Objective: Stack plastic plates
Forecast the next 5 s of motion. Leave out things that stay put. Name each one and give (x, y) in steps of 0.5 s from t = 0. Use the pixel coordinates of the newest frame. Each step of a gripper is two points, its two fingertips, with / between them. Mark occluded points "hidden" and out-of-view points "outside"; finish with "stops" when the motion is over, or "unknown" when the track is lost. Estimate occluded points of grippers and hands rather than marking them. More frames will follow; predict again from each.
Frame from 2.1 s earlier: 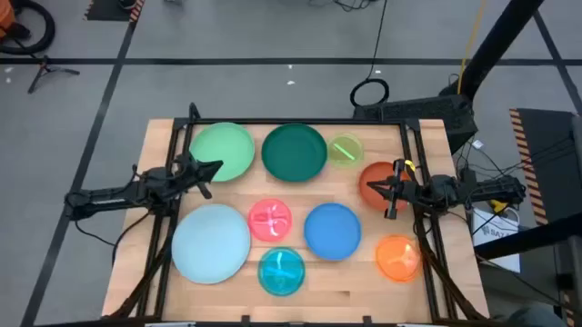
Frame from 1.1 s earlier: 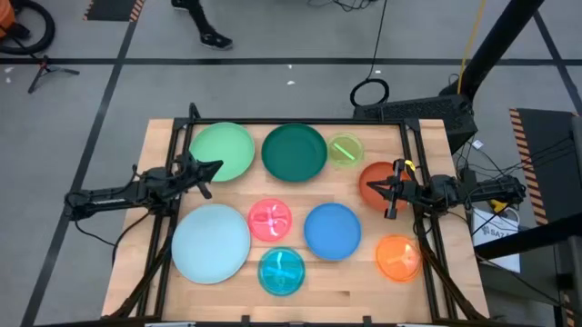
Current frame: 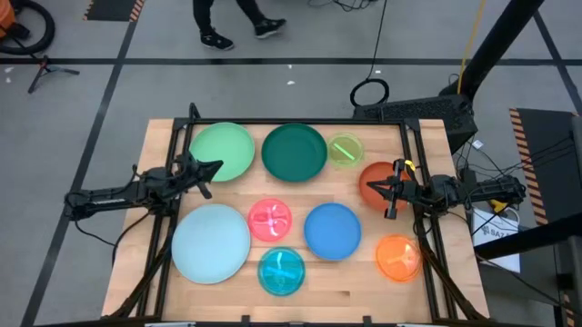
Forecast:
robot's left gripper: (223, 162)/(223, 163) (223, 162)/(223, 163) (223, 162)/(223, 163) (223, 162)/(223, 163) (223, 162)/(223, 162) (222, 160)/(222, 160) (218, 156)/(218, 156) (216, 153)/(217, 153) (207, 143)/(207, 144) stops
robot's right gripper: (366, 185)/(366, 184) (366, 185)/(366, 184) (366, 185)/(367, 184) (372, 191)/(372, 191) (361, 186)/(361, 185) (354, 175)/(354, 174) (346, 155)/(346, 155) (329, 144)/(329, 144) (310, 131)/(310, 131) (305, 141)/(305, 140) (305, 150)/(308, 148)

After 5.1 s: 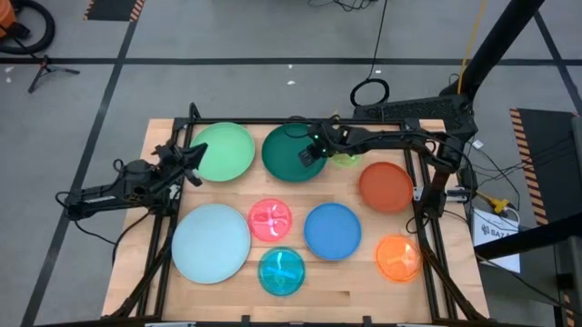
dark green plate: (295, 153) (295, 153) (295, 153) (295, 153) (295, 153) (297, 152) (295, 153) (274, 167) (249, 196) (226, 212) (220, 220)
robot's left gripper: (207, 144)/(207, 144) (206, 143)/(207, 143) (204, 141)/(205, 141) (203, 140)/(204, 140) (203, 139)/(203, 140) (202, 139)/(203, 140) (202, 139)/(203, 140) (201, 137)/(201, 138) (197, 156)/(197, 156) (188, 169)/(188, 170) (186, 168)/(185, 169)
robot's right gripper: (306, 151)/(311, 148) (313, 153)/(320, 150) (300, 154)/(306, 149) (287, 181)/(289, 172) (289, 183)/(291, 175) (290, 182)/(291, 176) (290, 180)/(290, 180) (270, 198)/(270, 198) (251, 231)/(251, 231) (234, 245)/(234, 245) (232, 254)/(232, 253)

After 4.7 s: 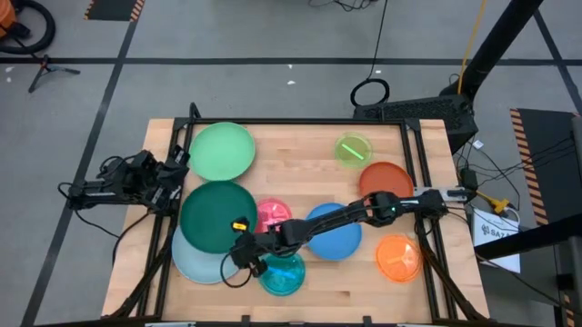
dark green plate: (218, 217) (221, 223) (218, 229) (216, 232) (216, 232) (216, 232) (216, 232) (216, 233) (216, 238) (211, 242) (211, 242)
robot's left gripper: (188, 169)/(187, 170) (186, 168)/(185, 169) (186, 168)/(186, 169) (207, 163)/(207, 164) (240, 176)/(240, 177) (258, 201)/(258, 202) (243, 239)/(243, 239) (226, 231)/(227, 232) (224, 236)/(225, 237) (219, 236)/(219, 236) (246, 197)/(246, 197)
robot's right gripper: (231, 250)/(231, 250) (233, 255)/(231, 252) (240, 254)/(237, 245) (295, 208)/(294, 201) (306, 206)/(306, 201) (334, 192)/(335, 187) (342, 186)/(343, 181) stops

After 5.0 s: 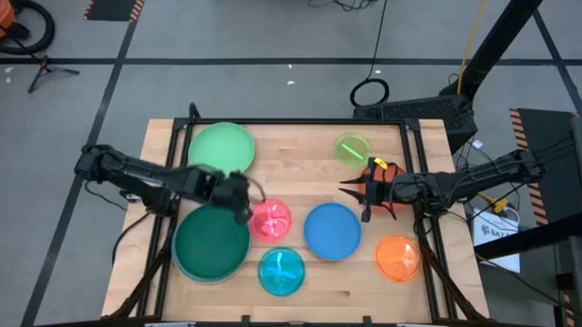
light green plate: (222, 152) (222, 152) (222, 152) (222, 152) (222, 152) (222, 152) (222, 152) (223, 150) (228, 148) (239, 154) (237, 170)
robot's left gripper: (246, 197)/(246, 197) (236, 156)/(237, 156) (242, 162)/(243, 163) (241, 163)/(244, 165) (240, 160)/(248, 166) (243, 164)/(250, 171) (244, 165)/(250, 169) (247, 167)/(247, 167) (247, 169)/(247, 170) (253, 179)/(253, 180) (243, 209)/(244, 210)

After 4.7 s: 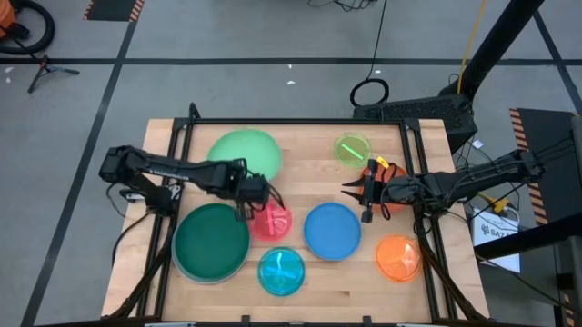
light green plate: (244, 157) (232, 179) (221, 200) (209, 222) (208, 227) (211, 233) (212, 241) stops
robot's left gripper: (250, 190)/(250, 191) (233, 223)/(233, 224) (219, 247)/(219, 247) (219, 253)/(219, 253) (218, 255)/(219, 258) (220, 251)/(222, 255) (228, 235)/(230, 239) (246, 223)/(247, 226) (249, 201)/(250, 204) (246, 176)/(246, 180) (248, 180)/(247, 184)
robot's right gripper: (341, 190)/(342, 185) (341, 190)/(342, 185) (340, 189)/(341, 184) (340, 189)/(341, 184) (340, 192)/(340, 187) (340, 192)/(340, 187) (340, 192)/(340, 187) (339, 191)/(340, 186) (333, 194)/(333, 190) (318, 192)/(319, 187) (314, 205)/(314, 201)

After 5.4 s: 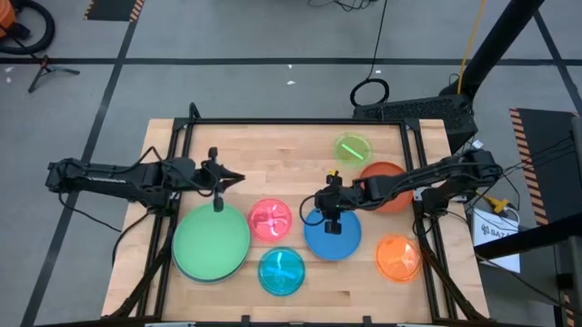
medium blue plate: (332, 232) (332, 232) (332, 232) (333, 229) (334, 227) (324, 220) (305, 214) (272, 217) (248, 219) (239, 216) (233, 230)
robot's right gripper: (315, 211)/(315, 204) (317, 206)/(318, 194) (325, 203)/(325, 192) (330, 207)/(331, 197) (330, 205)/(330, 199) (328, 199)/(328, 199) (315, 188)/(315, 188) (279, 188)/(279, 188) (252, 191)/(252, 190) (250, 188)/(250, 188) (242, 199)/(242, 199)

